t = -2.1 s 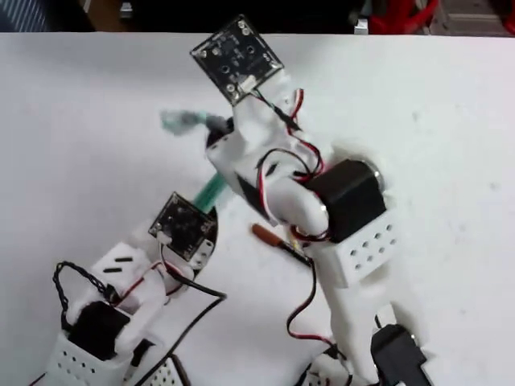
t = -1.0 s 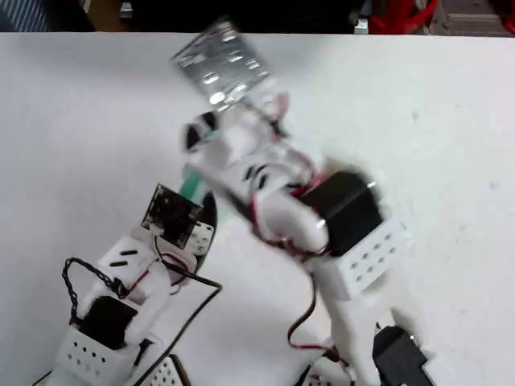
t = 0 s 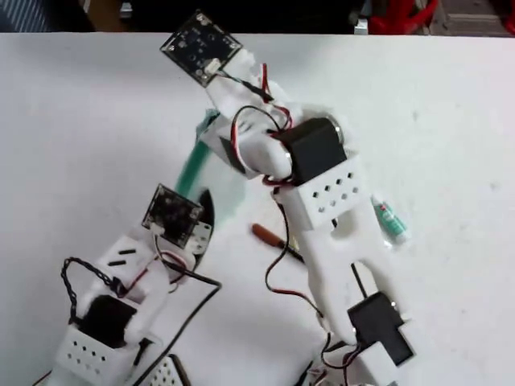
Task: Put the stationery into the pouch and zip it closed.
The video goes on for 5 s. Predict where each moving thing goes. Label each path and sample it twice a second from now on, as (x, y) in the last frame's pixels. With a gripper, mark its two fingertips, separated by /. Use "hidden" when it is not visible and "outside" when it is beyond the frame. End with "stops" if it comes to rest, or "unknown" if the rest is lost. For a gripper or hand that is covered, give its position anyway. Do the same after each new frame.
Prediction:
translucent teal zipper pouch: (205, 177) (203, 178) (196, 172) (194, 170) (193, 170) (196, 172) (193, 171) (190, 171) (192, 171) (193, 172) (203, 179)
left gripper: (192, 186)/(208, 189) (177, 184)/(218, 194) (181, 180)/(198, 183) (181, 180)/(198, 183) (181, 180)/(198, 182) (183, 182)/(200, 186) (180, 185)/(195, 190) (177, 187)/(193, 192) (179, 183)/(195, 185) (179, 183)/(196, 186) (192, 187)/(206, 192)
right gripper: (208, 124)/(216, 117) (214, 132)/(223, 125) (207, 133)/(234, 116) (198, 145)/(246, 84) (188, 138)/(236, 88) (200, 142)/(240, 102) (179, 166)/(196, 149) (170, 171)/(180, 161) (214, 142)/(238, 120) (207, 123)/(225, 112) (191, 107)/(227, 85)

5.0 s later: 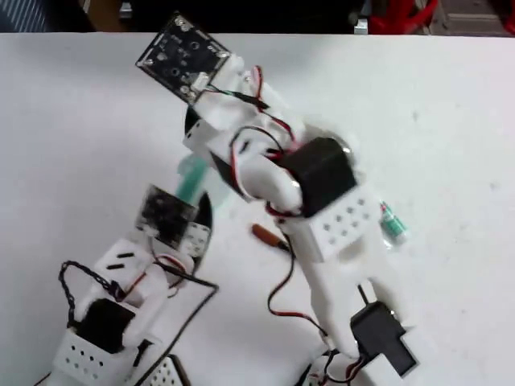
translucent teal zipper pouch: (203, 179) (231, 221) (232, 222) (232, 222) (210, 216) (180, 208) (159, 198) (171, 184) (197, 167) (205, 167) (205, 168)
left gripper: (192, 187)/(206, 192) (240, 217)/(243, 223) (243, 221)/(245, 227) (243, 220)/(245, 226) (224, 216)/(226, 222) (198, 211)/(201, 218) (175, 204)/(179, 211) (163, 189)/(172, 195) (178, 182)/(191, 184) (184, 187)/(201, 191) (185, 187)/(201, 191)
right gripper: (191, 107)/(227, 85) (256, 157)/(290, 138) (265, 200)/(284, 185) (263, 183)/(278, 170) (251, 176)/(270, 160) (235, 193)/(253, 178) (229, 201)/(247, 186) (264, 172)/(283, 155) (273, 158)/(299, 134) (256, 160)/(294, 129) (246, 139)/(266, 127)

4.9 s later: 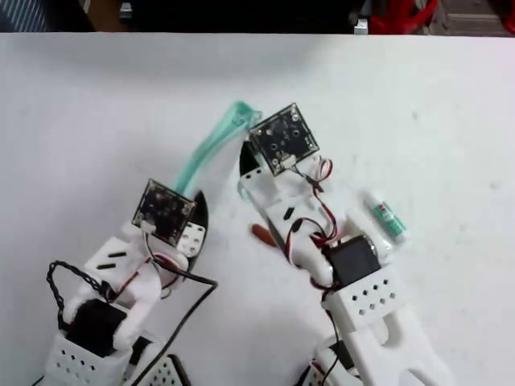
translucent teal zipper pouch: (205, 168) (203, 167) (203, 167) (208, 170) (212, 173) (212, 176) (210, 174) (206, 171) (206, 176) (204, 180) (207, 182)
left gripper: (185, 187)/(201, 191) (184, 187)/(200, 191) (184, 187)/(201, 190) (185, 187)/(203, 190) (187, 188)/(205, 192) (183, 191)/(205, 196) (180, 191)/(203, 195) (180, 194)/(205, 195) (173, 208)/(215, 205) (176, 212)/(216, 213) (181, 209)/(202, 217)
right gripper: (245, 141)/(269, 126) (248, 132)/(258, 127) (242, 136)/(252, 131) (230, 163)/(239, 157) (213, 196)/(222, 189) (194, 228)/(201, 219) (193, 225)/(210, 209) (216, 191)/(239, 172) (234, 172)/(243, 165) (221, 188)/(230, 179) (193, 228)/(201, 216)

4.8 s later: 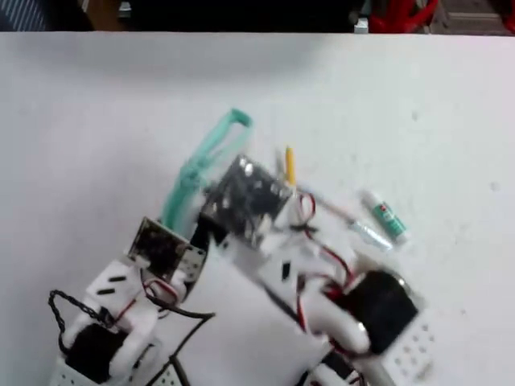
translucent teal zipper pouch: (203, 179) (213, 186) (219, 192) (218, 190) (208, 183) (201, 179) (201, 179) (208, 184) (206, 183) (204, 182) (193, 173)
left gripper: (180, 209)/(202, 215) (182, 210)/(202, 220) (187, 207)/(202, 225) (187, 207)/(203, 225) (181, 209)/(202, 217) (179, 209)/(201, 215) (178, 209)/(200, 212) (178, 209)/(202, 207) (181, 207)/(203, 207) (183, 206)/(205, 206) (174, 200)/(194, 202)
right gripper: (200, 216)/(208, 203) (182, 247)/(189, 235) (169, 271)/(174, 259) (176, 274)/(192, 251) (201, 233)/(241, 185) (194, 217)/(237, 167) (185, 222)/(217, 184) (193, 238)/(210, 216) (231, 217)/(262, 180) (268, 195)/(315, 145) (313, 188)/(345, 164)

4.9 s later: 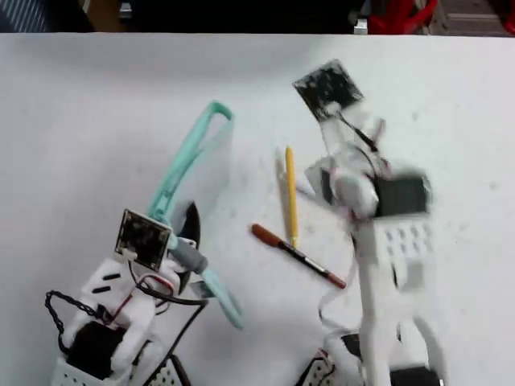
translucent teal zipper pouch: (192, 175) (200, 168) (202, 166) (203, 166) (203, 166) (203, 164) (203, 164) (203, 163) (204, 162) (177, 154) (166, 150)
lavender and pink pen: (319, 199) (319, 199) (320, 196) (328, 180) (330, 122) (290, 53) (249, 36) hidden hidden hidden hidden
yellow pen: (292, 197) (292, 197) (286, 197) (278, 197) stops
left gripper: (171, 200)/(193, 202) (184, 197)/(197, 202) (188, 195)/(199, 202) (188, 195)/(200, 202) (188, 195)/(200, 202) (188, 195)/(200, 202) (188, 195)/(200, 202) (189, 195)/(200, 201) (189, 195)/(200, 201) (166, 189)/(179, 193) (153, 183)/(166, 185)
right gripper: (315, 184)/(348, 159) (309, 201)/(330, 181) (309, 199)/(320, 187) (320, 179)/(326, 173) (323, 125)/(333, 119) (280, 53)/(297, 49) (246, 35)/(271, 33) (266, 66)/(301, 58) (286, 96)/(332, 83) (285, 162)/(319, 149) (269, 167)/(293, 157)

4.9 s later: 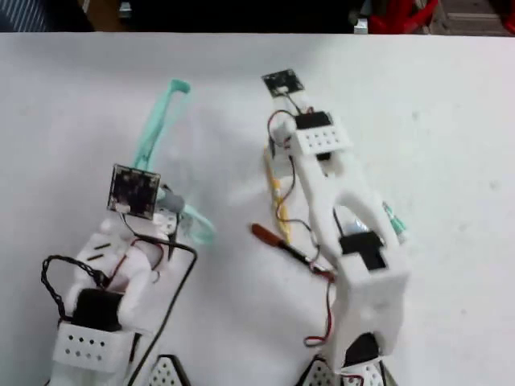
translucent teal zipper pouch: (166, 150) (164, 150) (170, 151) (210, 165) (216, 167) (214, 167) (206, 163) (204, 162) (188, 159) (171, 154) (168, 149)
yellow pen: (278, 197) (278, 197) (287, 195) (305, 111) (265, 54) (245, 88) (227, 129) (217, 162) (205, 168) (192, 169) (191, 167)
left gripper: (153, 183)/(166, 185) (151, 183)/(164, 185) (158, 184)/(170, 186) (191, 193)/(201, 200) (196, 195)/(206, 202) (196, 195)/(206, 202) (189, 194)/(200, 201) (188, 194)/(200, 201) (173, 191)/(185, 196) (155, 187)/(168, 191) (153, 184)/(166, 187)
right gripper: (270, 167)/(295, 157) (263, 169)/(284, 160) (274, 169)/(285, 165) (297, 88)/(309, 84) (263, 22)/(284, 18) (240, 69)/(257, 65) (239, 112)/(293, 104) (293, 149)/(336, 132) (289, 195)/(316, 182) (276, 242)/(286, 234) (306, 174)/(316, 167)

